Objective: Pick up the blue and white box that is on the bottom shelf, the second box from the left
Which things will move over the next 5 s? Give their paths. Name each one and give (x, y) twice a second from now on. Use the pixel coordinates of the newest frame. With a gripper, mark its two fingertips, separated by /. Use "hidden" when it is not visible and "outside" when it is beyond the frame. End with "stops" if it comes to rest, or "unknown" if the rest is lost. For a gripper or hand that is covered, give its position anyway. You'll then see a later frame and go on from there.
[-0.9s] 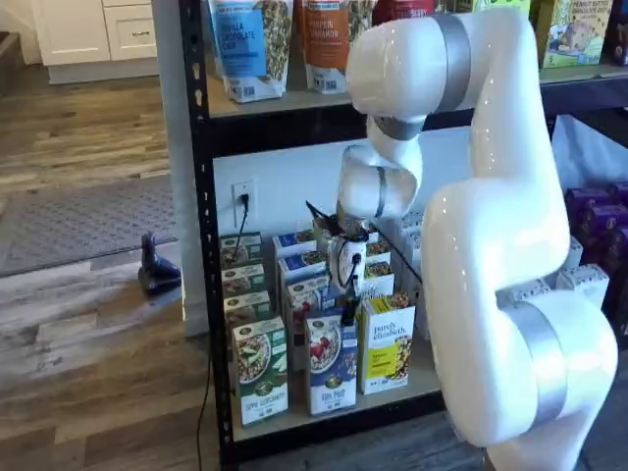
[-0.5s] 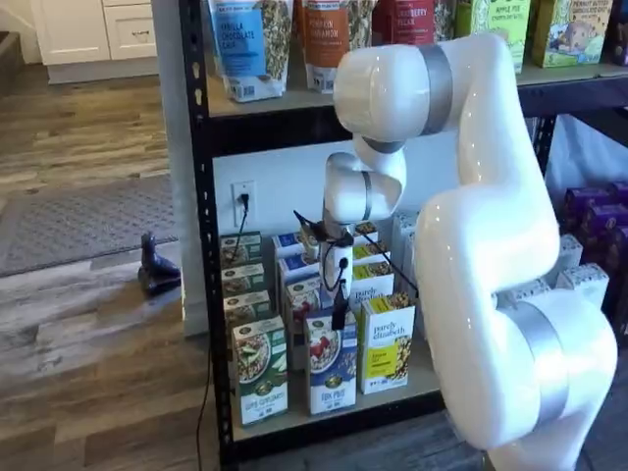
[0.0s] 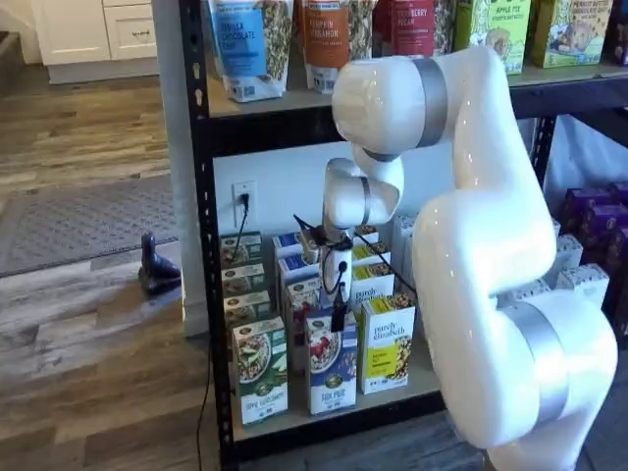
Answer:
robot gripper: (337, 332)/(331, 312) (335, 336)/(329, 317) (334, 342)/(328, 325) (333, 354)/(327, 336) (332, 360)/(326, 341) stops

